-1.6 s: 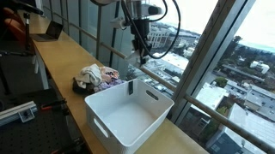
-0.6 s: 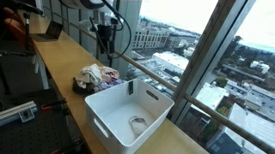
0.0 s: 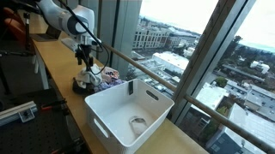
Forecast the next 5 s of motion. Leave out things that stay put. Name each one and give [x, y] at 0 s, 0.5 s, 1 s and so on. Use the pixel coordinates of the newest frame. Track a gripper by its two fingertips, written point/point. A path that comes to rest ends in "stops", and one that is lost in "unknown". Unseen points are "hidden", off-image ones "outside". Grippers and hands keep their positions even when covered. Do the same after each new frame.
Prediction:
cream cloth: [89, 76] [88, 78] [88, 80] [92, 78] [108, 70] hidden hidden hidden hidden [154, 67] [138, 110]
dark navy garment: [83, 87] [83, 88] [82, 89] [85, 88] [94, 85] [112, 71] [136, 51] [144, 57] [142, 81] [139, 105] [135, 120]
gripper: [88, 71]/[80, 65] [91, 80]/[83, 75] [85, 93]/[77, 89] [87, 89]/[84, 87] [105, 77]/[105, 77] [127, 62]/[127, 62] [149, 18]/[149, 18] [162, 1]/[162, 1] [160, 39]/[160, 39] [159, 55]/[151, 51] [151, 50]/[139, 45]

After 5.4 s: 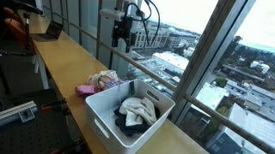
cream cloth: [138, 110] [138, 110] [138, 110] [138, 111] [139, 113] stops
purple patterned garment: [115, 88] [115, 88] [115, 88] [115, 88] [114, 91] [112, 88] [121, 72] [129, 56] [147, 41] [173, 40] [168, 71]
brown plush toy: hidden hidden hidden hidden hidden [90, 105] [99, 87] [108, 68] [122, 53] [139, 52] [136, 78]
pink cloth: [87, 92] [87, 92] [87, 92] [87, 92] [84, 93] [78, 93] [74, 92] [70, 91] [68, 90] stops
peach printed shirt: [104, 80] [104, 80] [104, 80] [103, 80] [103, 81] [101, 80] [98, 79] [96, 77] stops
gripper: [127, 53]/[116, 48] [112, 69]/[101, 65] [118, 82]/[107, 81] [124, 85]/[112, 85] [125, 99]/[113, 99] [107, 97]/[100, 96] [93, 75]/[90, 74] [116, 53]/[113, 53] [147, 26]/[143, 26] [174, 30]/[169, 30] [168, 62]/[164, 61]

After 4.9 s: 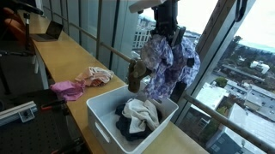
dark navy garment: [136, 123] [136, 123] [136, 124] [136, 125] [137, 127] stops
purple patterned garment: [171, 67] [163, 82] [152, 91] [143, 100] [139, 113] [137, 120] stops
brown plush toy: [137, 75] [131, 87] [122, 93] [114, 104] [112, 110] [111, 113] stops
pink cloth: [68, 90] [68, 90] [68, 90] [68, 90] [68, 90] [68, 90] [68, 90] [68, 90] [69, 90] [70, 89] [75, 87]
gripper: [170, 56]/[166, 55] [162, 72]/[158, 70] [153, 80]/[149, 78] [146, 86]/[142, 83] [156, 76]/[143, 71] [128, 63]/[117, 59] [91, 72]/[81, 68] [73, 82]/[64, 77] [75, 86]/[66, 80] [69, 96]/[60, 90] [72, 94]/[67, 91]

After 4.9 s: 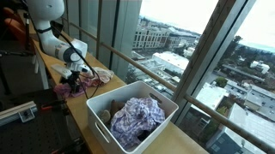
pink cloth: [71, 89] [99, 80] [128, 72] [153, 82] [149, 107] stops
gripper: [70, 95]/[65, 92] [91, 84]/[90, 83] [125, 70]/[123, 69] [156, 74]/[153, 72] [159, 76]/[151, 72] [133, 59]/[124, 55] [107, 63]/[100, 58] [102, 70]/[95, 64] [103, 74]/[97, 68] [103, 81]/[98, 75] [99, 81]/[96, 78]

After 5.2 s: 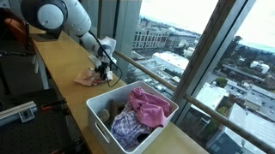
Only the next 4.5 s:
pink cloth: [149, 107] [149, 107] [149, 107] [149, 107] [149, 107] [149, 108] [149, 111] [147, 116] stops
peach printed shirt: [93, 77] [100, 77] [120, 70] [144, 60] [168, 74] [149, 98] [133, 111] [129, 115] [129, 114] [129, 112]
gripper: [99, 80]/[97, 78] [107, 76]/[105, 74] [126, 64]/[124, 63] [155, 51]/[152, 49] [186, 57]/[182, 55] [165, 87]/[162, 84] [143, 103]/[141, 100] [130, 116]/[129, 112] [138, 110]/[133, 102] [145, 79]/[137, 71]

